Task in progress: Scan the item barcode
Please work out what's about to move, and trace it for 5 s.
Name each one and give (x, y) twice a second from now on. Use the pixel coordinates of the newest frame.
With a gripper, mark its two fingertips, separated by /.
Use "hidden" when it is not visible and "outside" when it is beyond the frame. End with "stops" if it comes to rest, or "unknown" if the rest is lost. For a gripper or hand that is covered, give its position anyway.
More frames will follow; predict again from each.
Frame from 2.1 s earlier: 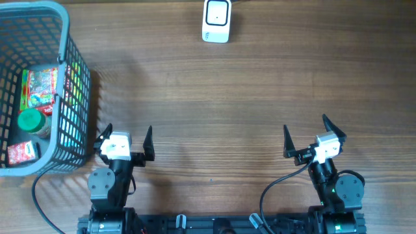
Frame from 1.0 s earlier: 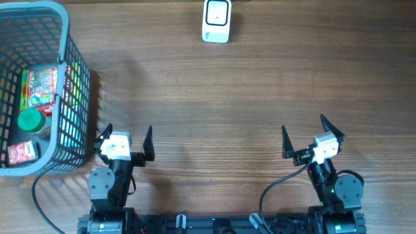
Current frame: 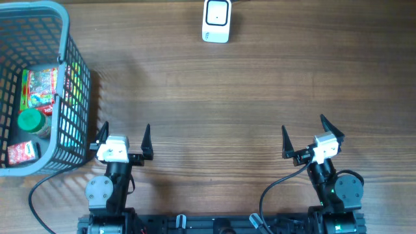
robot's left gripper: (110, 123)/(146, 125) (110, 123)/(146, 125) (110, 123)/(146, 125) (109, 118)/(146, 122) (122, 98)/(158, 111) (125, 65)/(159, 75) (24, 66)/(54, 39) (13, 111)/(22, 71) (31, 142)/(27, 110) (27, 140)/(21, 110) (28, 145)/(23, 114)

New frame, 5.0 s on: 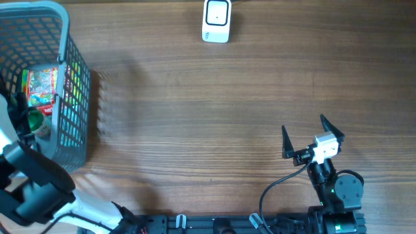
green-lidded jar: (34, 123) (34, 122) (35, 123) (35, 123) (36, 123) hidden hidden hidden (237, 117) (237, 114) (237, 109)
robot's left gripper: (28, 145)/(23, 114) (16, 130)/(10, 96) (35, 132)/(34, 102) (43, 133)/(43, 110) (44, 135)/(45, 118) (2, 103)/(2, 76) (101, 76)/(112, 51) (192, 102)/(201, 82) (244, 118)/(248, 101) (245, 127)/(251, 100) (245, 105)/(257, 72)

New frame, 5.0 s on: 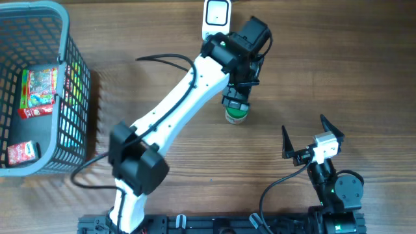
teal wipes packet: (70, 127) hidden (70, 127) (70, 127) (70, 127) (70, 127) (70, 127) (72, 127) (72, 126) (72, 122) (24, 85)
red stick sachet: (44, 110) (44, 110) (44, 110) hidden hidden (44, 110) (46, 111) (49, 109) (50, 109) (52, 110) (37, 116)
robot's left gripper: (245, 105)/(257, 72) (115, 81)/(139, 42) outside (20, 128)/(28, 91) (53, 150)/(59, 118) (61, 160)/(62, 130) (66, 151)/(66, 150) (44, 144)/(45, 110) (66, 156)/(69, 124) (74, 132)/(74, 132) (18, 96)/(18, 96)

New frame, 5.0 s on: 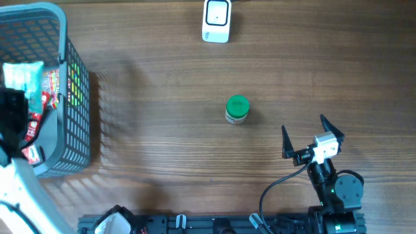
teal wipes packet: (24, 85) (118, 92) (196, 100) (209, 115) stops
robot's left gripper: (18, 96)/(18, 96) (97, 86)/(97, 85) (189, 106)/(189, 106) (207, 117)/(207, 115) (197, 113)/(205, 79) (61, 104)/(63, 65) (4, 134)/outside (37, 131)/(20, 101) (51, 128)/(34, 104) (49, 125)/(35, 107) (48, 114)/(48, 114)

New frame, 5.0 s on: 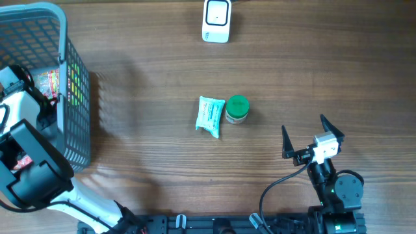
red stick sachet: (37, 116) (34, 90) (32, 53) (132, 71) (231, 90) (276, 105) (275, 116) (275, 122) stops
robot's left gripper: (48, 114)/(48, 114) (15, 91)/(15, 91) (45, 52)/(45, 52) (216, 55)/(216, 55) (265, 85)/(265, 85) (279, 107)/(279, 107) (276, 110)/(280, 109) (273, 95)/(278, 94) (231, 68)/(239, 67) (43, 79)/(75, 47) outside

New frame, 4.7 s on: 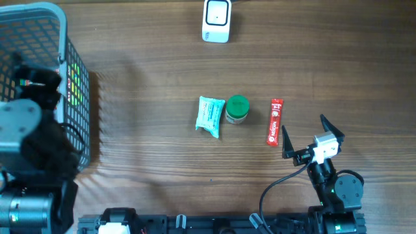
colourful candy bag: (49, 90) (49, 90) (49, 89) (49, 87) (48, 87) (52, 102) (55, 114) (55, 115) (49, 117) (3, 57) (99, 53)
robot's left gripper: outside/(11, 58) (16, 113)/(10, 75) (42, 107)/(33, 76) (51, 100)/(42, 73) (53, 85)/(53, 85) (6, 71)/(6, 69) (45, 122)/(41, 91) (49, 128)/(51, 99) (52, 112)/(52, 112) outside (101, 24)/(101, 24)

